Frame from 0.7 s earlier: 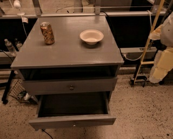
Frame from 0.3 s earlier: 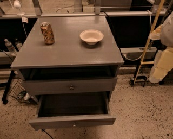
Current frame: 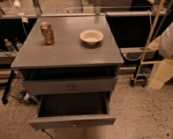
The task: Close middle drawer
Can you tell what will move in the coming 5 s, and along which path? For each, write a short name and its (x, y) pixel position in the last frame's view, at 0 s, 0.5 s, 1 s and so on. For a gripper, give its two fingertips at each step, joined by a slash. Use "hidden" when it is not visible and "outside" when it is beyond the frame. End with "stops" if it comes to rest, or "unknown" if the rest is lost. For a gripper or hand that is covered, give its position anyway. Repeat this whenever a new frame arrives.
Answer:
robot gripper: (151, 90)/(148, 47) (142, 114)/(144, 74) (135, 126)/(140, 89) (129, 132)/(134, 99) (123, 138)/(129, 108) (118, 138)/(124, 116) (115, 138)/(119, 122) (114, 138)/(116, 127) (114, 138)/(115, 127) (112, 138)/(114, 128) (109, 137)/(112, 130)

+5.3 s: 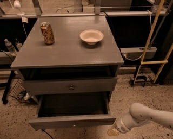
gray wooden drawer with knob: (73, 111) (73, 111) (73, 110) (73, 110) (73, 108) (73, 107) (73, 104) (73, 101) stops
robot gripper: (108, 134)/(109, 130) (106, 131)/(107, 127) (104, 128)/(105, 124) (103, 125)/(103, 122) (101, 122)/(101, 119) (98, 118)/(98, 115) (97, 114)/(97, 112) (97, 110)/(97, 108) (96, 107)/(96, 105) (97, 106)/(97, 104) (98, 107)/(98, 104)

